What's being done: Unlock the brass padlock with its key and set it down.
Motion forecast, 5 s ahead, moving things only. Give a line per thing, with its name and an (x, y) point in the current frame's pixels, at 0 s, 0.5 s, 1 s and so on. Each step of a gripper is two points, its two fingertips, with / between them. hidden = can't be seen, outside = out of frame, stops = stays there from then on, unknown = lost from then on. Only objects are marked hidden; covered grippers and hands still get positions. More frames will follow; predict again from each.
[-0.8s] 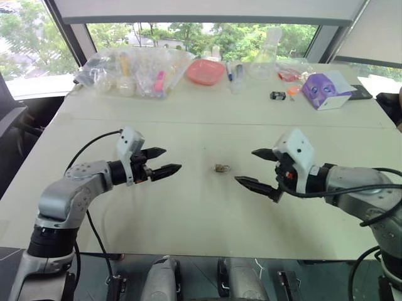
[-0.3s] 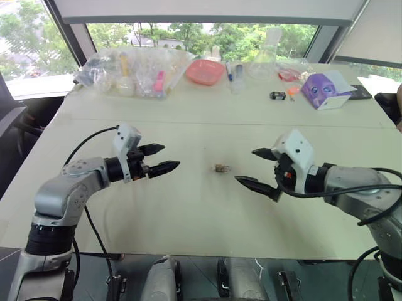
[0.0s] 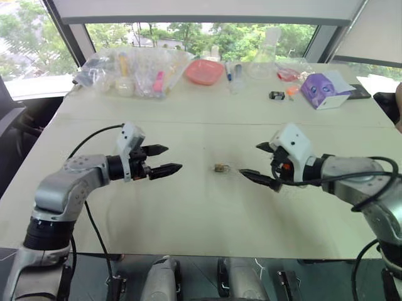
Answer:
brass padlock: (222, 168) (222, 168) (220, 168) (215, 151) (209, 135) (211, 133) (213, 134) (212, 134) (211, 132) (209, 130) (209, 129)
small silver key: (212, 168) (212, 168) (210, 168) (206, 151) (202, 134) (203, 132) (205, 132) (204, 132) hidden hidden hidden
left gripper: (169, 149)/(183, 166) (163, 145)/(172, 169) (165, 152)/(175, 176) (182, 140)/(189, 155) (198, 128)/(202, 134) (202, 131)/(204, 133) (203, 131)/(205, 134) (197, 123)/(201, 130) (202, 124)/(206, 130) (207, 126)/(210, 131) (206, 124)/(208, 130)
right gripper: (256, 146)/(239, 171) (226, 150)/(218, 173) (221, 155)/(214, 176) (214, 143)/(209, 157) (207, 131)/(205, 139) (210, 129)/(207, 137) (211, 129)/(208, 138) (210, 128)/(208, 137) (208, 126)/(206, 137) (214, 120)/(207, 138) (236, 97)/(213, 124)

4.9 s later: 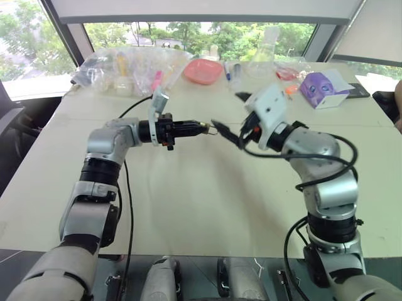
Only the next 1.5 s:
brass padlock: (209, 129) (210, 130) (212, 131) (221, 140)
left gripper: (206, 124)/(208, 130) (208, 125)/(210, 130) (210, 126)/(212, 131) (220, 135)/(222, 139)
right gripper: (235, 94)/(211, 120) (242, 111)/(220, 136) (249, 128)/(229, 152) (249, 149)/(233, 174)

